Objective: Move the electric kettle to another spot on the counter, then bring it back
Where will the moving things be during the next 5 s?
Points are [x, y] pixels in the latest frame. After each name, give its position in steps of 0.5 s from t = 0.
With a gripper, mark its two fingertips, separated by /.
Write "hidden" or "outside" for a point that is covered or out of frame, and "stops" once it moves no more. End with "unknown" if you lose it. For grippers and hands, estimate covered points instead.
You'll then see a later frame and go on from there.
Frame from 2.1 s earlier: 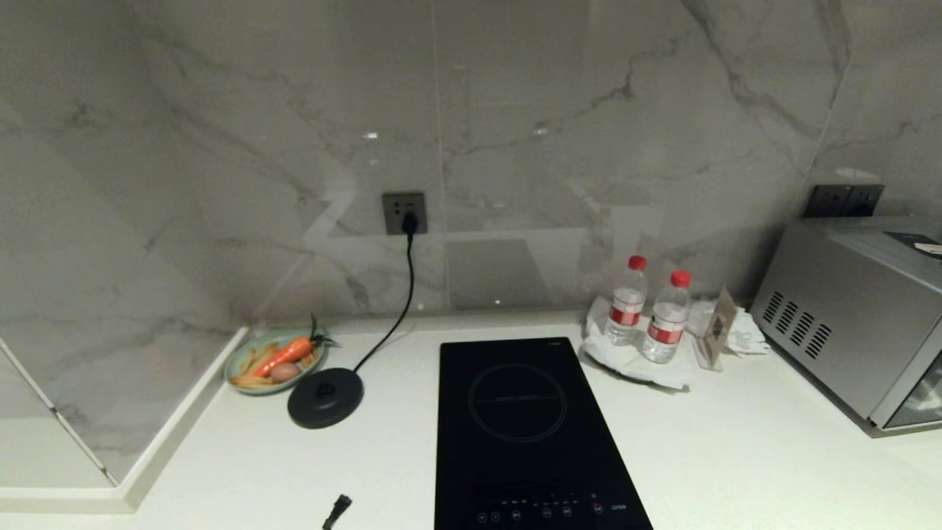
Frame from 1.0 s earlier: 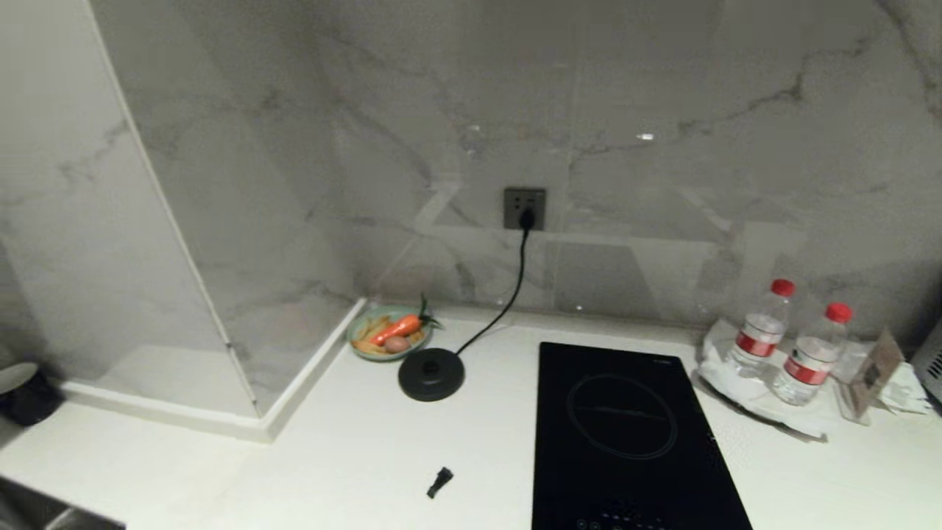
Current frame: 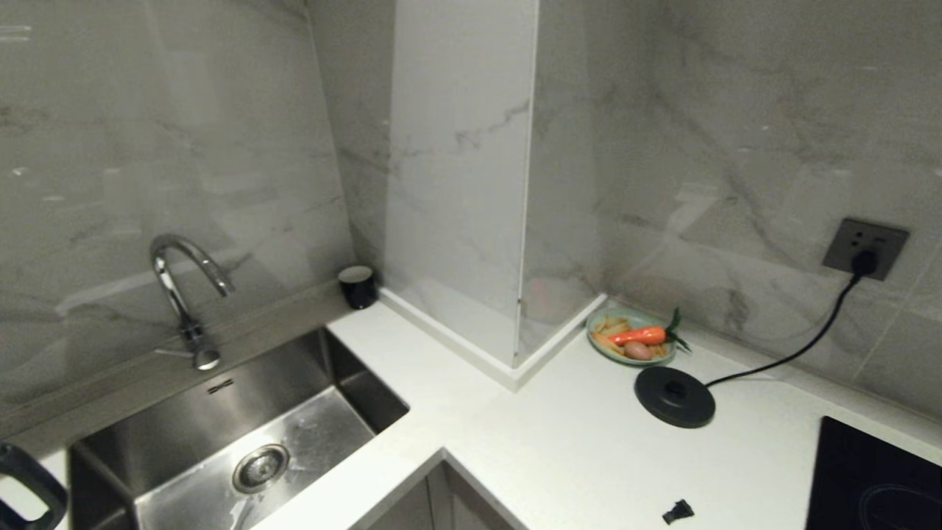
black electric kettle: [15, 501] [54, 476] [68, 468] stops
robot's left gripper: outside outside outside outside [79, 410]/[83, 409] [156, 446]/[159, 444] [146, 461]/[185, 445] [140, 449]/[213, 420] [129, 452]/[213, 418] [129, 430]/[214, 396] [121, 429]/[206, 395]

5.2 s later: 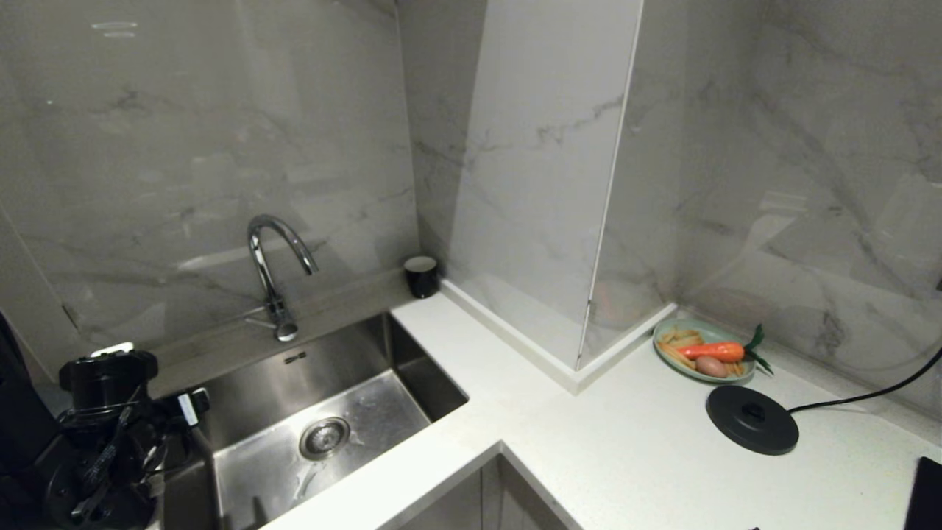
black electric kettle: [68, 468] [68, 468] [68, 468] [75, 466] [83, 461] [88, 451] [104, 427] [128, 408] [143, 399] [151, 394] [151, 394]
robot's left gripper: [116, 423]/[202, 389] [119, 410]/[203, 378] [121, 411]/[204, 379] [132, 393]/[186, 372] [146, 386]/[165, 379] [139, 383]/[158, 376] [157, 347]/[176, 342] [180, 327]/[200, 324] [194, 316]/[214, 313] stops

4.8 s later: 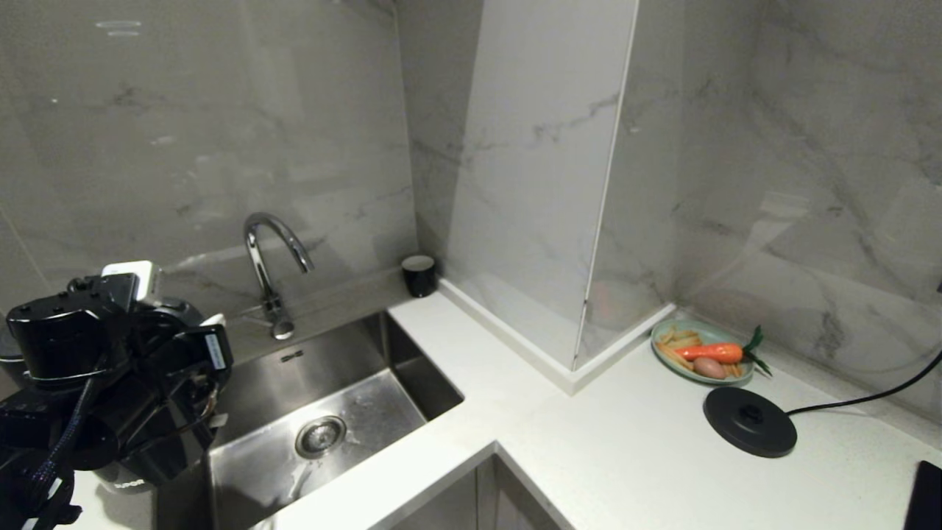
black electric kettle: [149, 393] [154, 396] [153, 398] [152, 399] [161, 395] [165, 396] [167, 397] [166, 400] [166, 402] [172, 398] [177, 397]
robot's left gripper: [199, 314]/[218, 311] [199, 313]/[219, 310] [199, 314]/[219, 312] [199, 315]/[218, 312] [202, 311]/[222, 309] [211, 311]/[230, 308] [216, 311]/[235, 308] [215, 312]/[235, 310] [215, 311]/[235, 309] [215, 312]/[234, 310] [223, 311]/[242, 309]

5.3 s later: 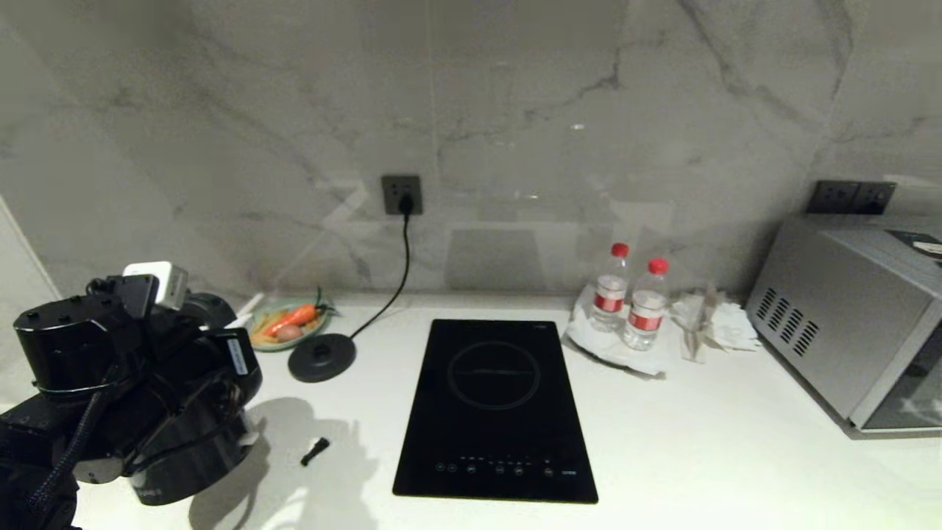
black electric kettle: [178, 397] [178, 397] [183, 395] [212, 371] [255, 333] [281, 314] [288, 315] [295, 317] [297, 323] [291, 326] [281, 330]
robot's left gripper: [224, 311]/[243, 309] [227, 311]/[246, 309] [229, 310]/[248, 308] [256, 287]/[274, 285] [289, 252]/[306, 250] [323, 243]/[338, 241] [338, 249]/[352, 248] [345, 255]/[358, 254] [346, 261]/[359, 259] [343, 264]/[356, 262] [325, 268]/[338, 267]

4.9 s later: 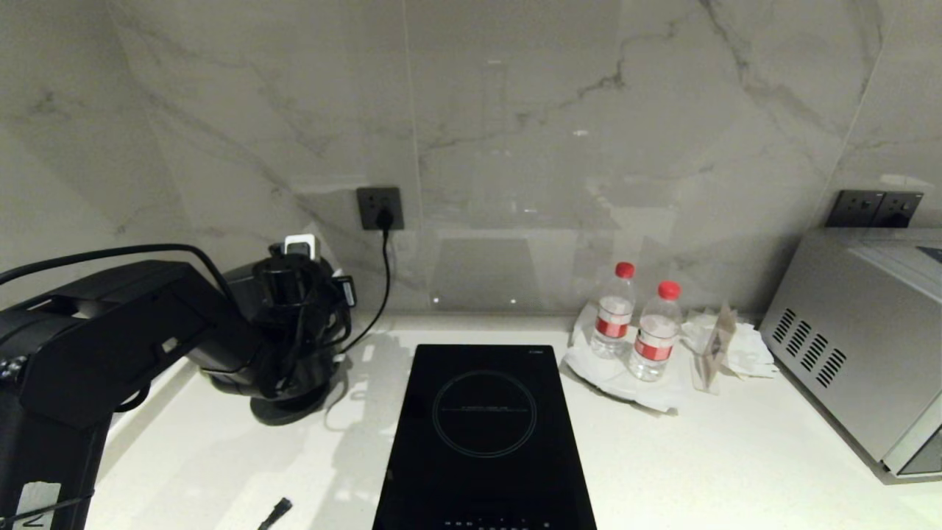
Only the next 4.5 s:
black electric kettle: [281, 328] [281, 333] [278, 337] [278, 340] [278, 342] stops
robot's left gripper: [328, 266]/[341, 265] [323, 274]/[336, 272] [321, 281]/[334, 279] [318, 285]/[331, 284] [319, 284]/[332, 283] [319, 293]/[332, 292] [318, 297]/[331, 296] [319, 298]/[332, 296] [335, 310]/[347, 310] [326, 313]/[362, 313]

